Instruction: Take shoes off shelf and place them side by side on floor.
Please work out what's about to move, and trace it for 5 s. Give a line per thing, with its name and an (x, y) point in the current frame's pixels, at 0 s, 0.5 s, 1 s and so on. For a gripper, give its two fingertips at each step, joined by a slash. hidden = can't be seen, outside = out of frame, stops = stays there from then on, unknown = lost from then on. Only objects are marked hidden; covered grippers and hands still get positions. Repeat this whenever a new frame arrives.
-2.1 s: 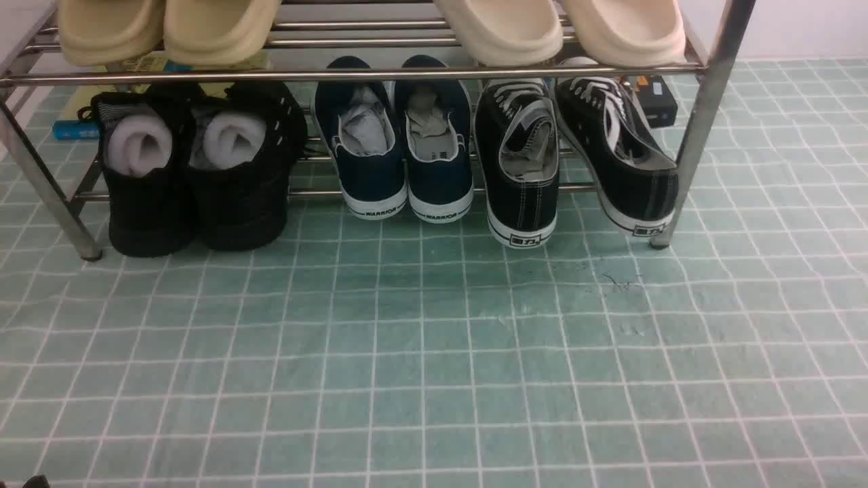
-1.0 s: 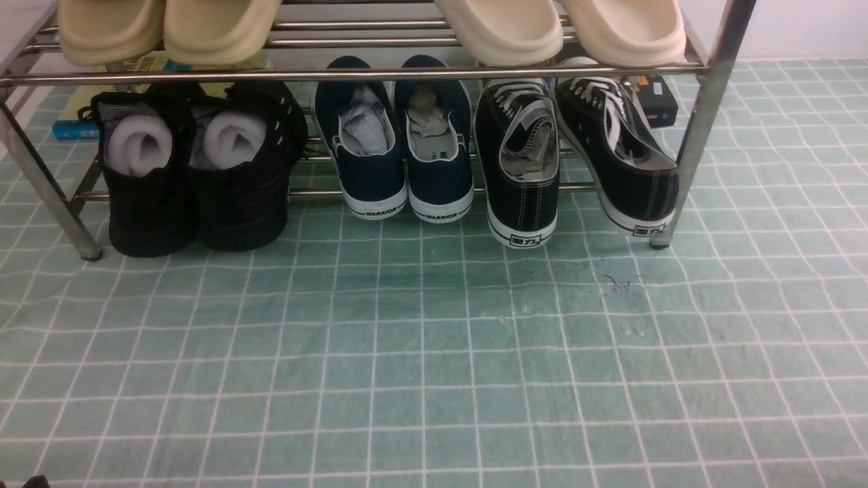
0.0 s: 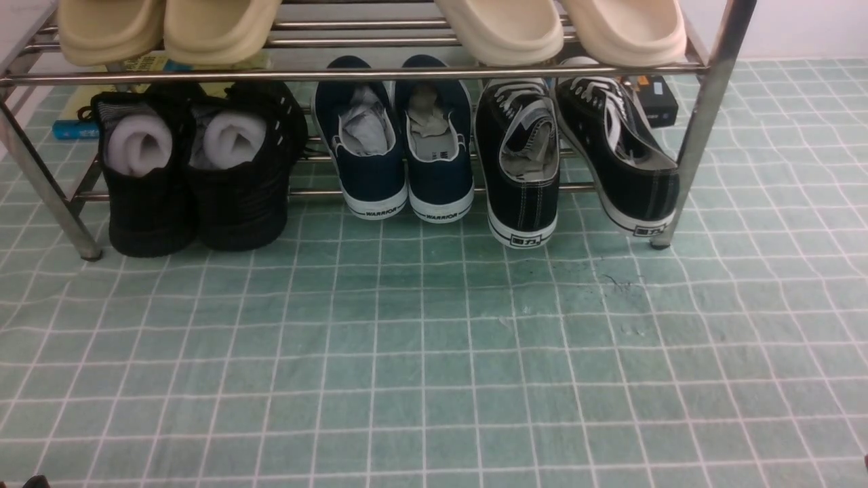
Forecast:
black canvas sneaker with white laces: (617, 149) (617, 149) (617, 149) (617, 149) (617, 149) (635, 179) (661, 256) (692, 365) (678, 338) (649, 341) (608, 353)
robot's right gripper: outside (845, 484)/(849, 483) (675, 306)/(693, 300) (605, 168)/(639, 152) (589, 187)/(618, 171) (619, 196)/(622, 195) (686, 177)/(690, 176) (686, 375)/(690, 374) (668, 352)/(672, 351) (629, 360)/(633, 359) (583, 370)/(587, 368)

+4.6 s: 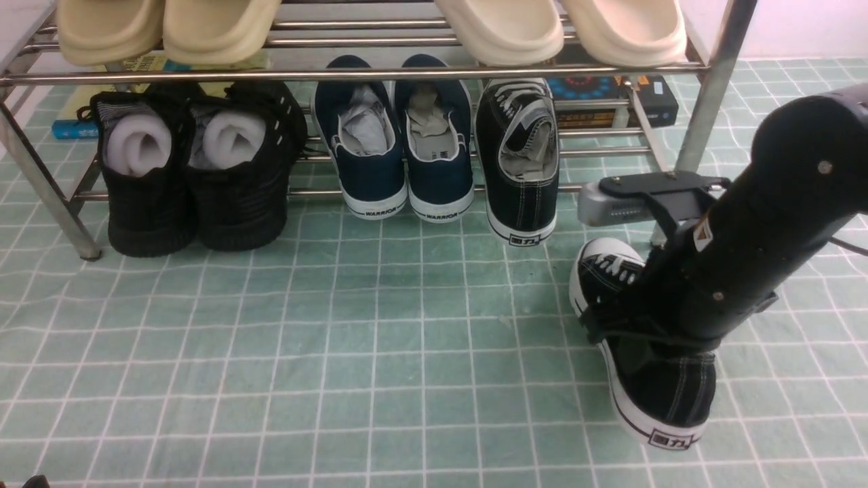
black canvas sneaker with white laces: (643, 343) (600, 356) (568, 365) (560, 369) stops
black canvas sneaker with white laces: (518, 157) (518, 157) (518, 157) (518, 157) (518, 157) (524, 161) (530, 164) (497, 183) (427, 344) (436, 355) (440, 359)
robot's right gripper: (625, 362)/(629, 361) (582, 378)/(586, 376) (535, 428)/(557, 423) (497, 237)/(557, 216) (461, 192)/(512, 166) (485, 203)/(525, 182) (521, 188)/(524, 186) (461, 177)/(465, 177) (398, 394)/(402, 391) (417, 404)/(421, 401) (406, 424)/(420, 417)

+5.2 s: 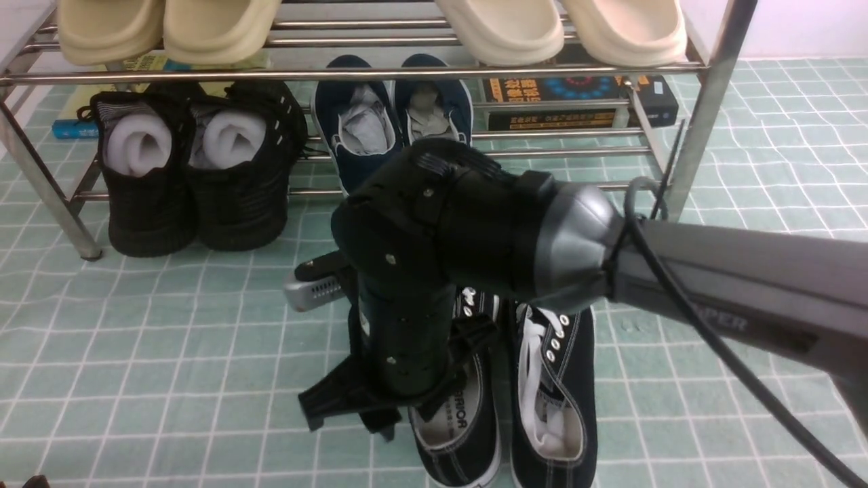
black canvas sneaker with white laces: (437, 367) (434, 367) (431, 367) (427, 367) (421, 367) stops
robot's right gripper: (383, 431)/(420, 412) (363, 334)/(396, 317) (386, 431)/(423, 411) (400, 414)/(402, 413) (387, 407)/(396, 402) (342, 329)/(372, 310) (668, 226)/(668, 226) (679, 307)/(680, 307) (665, 373)/(666, 372) (811, 406)/(813, 405) outside

